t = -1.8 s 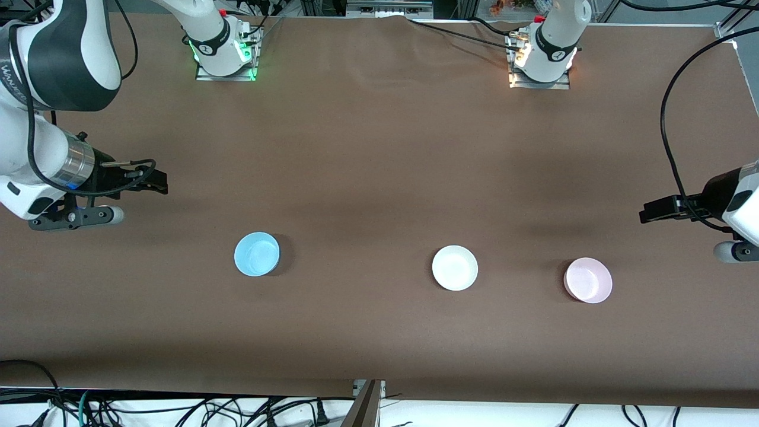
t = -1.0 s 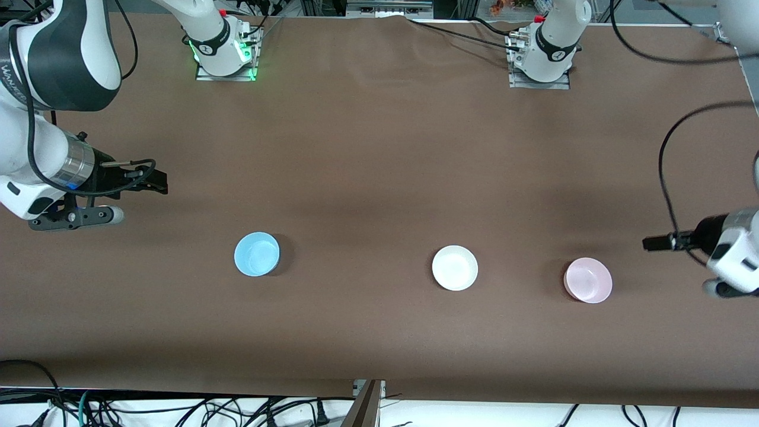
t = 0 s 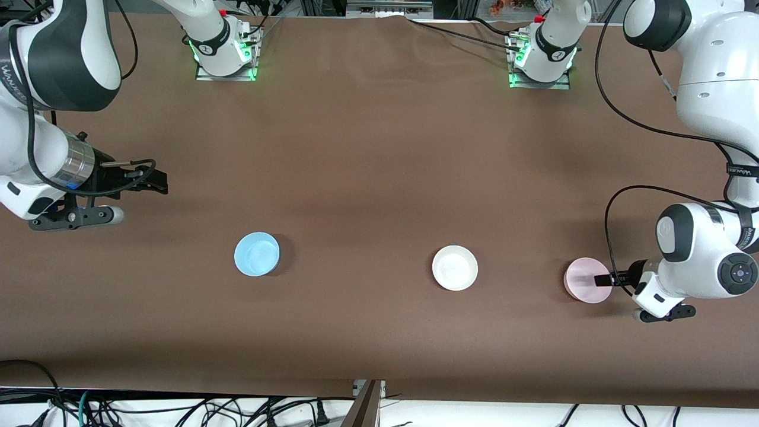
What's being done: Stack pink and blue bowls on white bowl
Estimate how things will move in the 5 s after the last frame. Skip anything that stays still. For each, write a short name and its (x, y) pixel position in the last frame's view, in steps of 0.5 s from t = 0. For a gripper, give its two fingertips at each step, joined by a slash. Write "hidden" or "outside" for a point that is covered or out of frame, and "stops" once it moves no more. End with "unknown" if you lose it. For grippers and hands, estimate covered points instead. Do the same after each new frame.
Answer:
pink bowl: (588, 280) (588, 280) (588, 280) (578, 275) (533, 268) (489, 265) (464, 270) (458, 275) (462, 278) (466, 280) (460, 280)
robot's left gripper: (598, 281)/(630, 276) (596, 280)/(626, 277) (603, 279)/(609, 278) (600, 272)/(601, 271) (555, 258)/(556, 258) (495, 248)/(496, 247) (480, 258)/(481, 257) (466, 260)/(467, 259) (469, 262)/(470, 261) (491, 269)/(492, 269) (484, 267)/(485, 267)

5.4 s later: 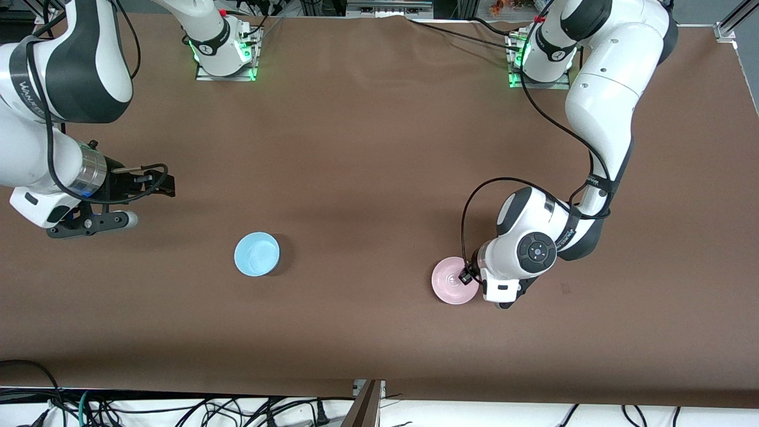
blue bowl: (256, 254) (256, 254) (256, 254) (256, 254) (256, 254) (256, 254) (256, 254) (256, 254) (261, 250) (302, 259) (371, 278)
robot's left gripper: (467, 266)/(468, 266) (467, 273)/(472, 268) (468, 286)/(489, 266) (515, 275)/(545, 258) (629, 247)/(673, 241) (662, 238)/(708, 240) stops
robot's right gripper: (128, 199)/(171, 193) (128, 200)/(170, 193) (129, 203)/(171, 197) (159, 229)/(197, 224) (199, 257)/(232, 253) (215, 254)/(240, 251) (226, 252)/(241, 250) (232, 251)/(240, 250) (239, 251)/(240, 251) (280, 253)/(280, 253) (354, 261)/(354, 262)

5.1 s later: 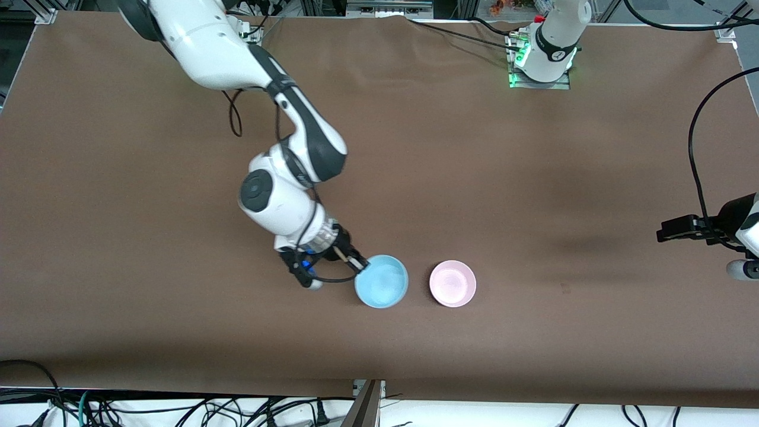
blue bowl: (381, 281) (429, 282) (446, 277) (448, 276) (448, 275) (448, 275) (447, 276) (446, 277) (450, 282) stops
robot's right gripper: (365, 265)/(365, 265) (422, 265)/(422, 266) (435, 261)/(435, 261) (437, 260)/(437, 260) (436, 261)/(436, 261) (436, 261)/(436, 261) (435, 261)/(436, 261) (433, 262)/(433, 263) (431, 260)/(435, 265) (433, 257)/(444, 268) (372, 249)/(401, 265)

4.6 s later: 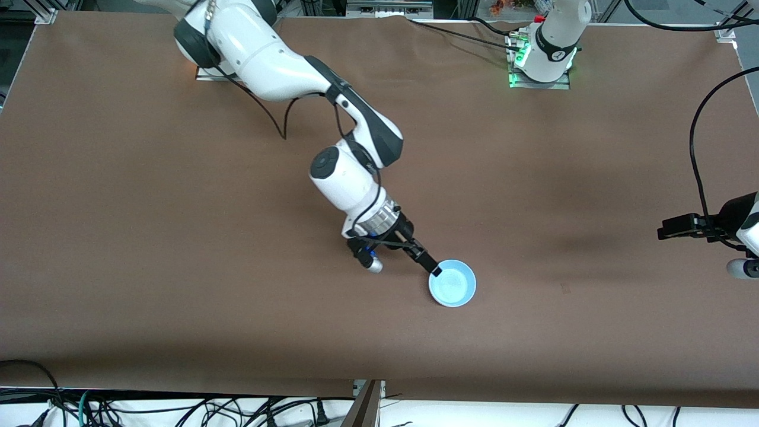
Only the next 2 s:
robot's right gripper: (423, 257)/(439, 272) (345, 241)/(377, 255) (234, 190)/(271, 194) (134, 149)/(177, 145) (119, 145)/(164, 140)

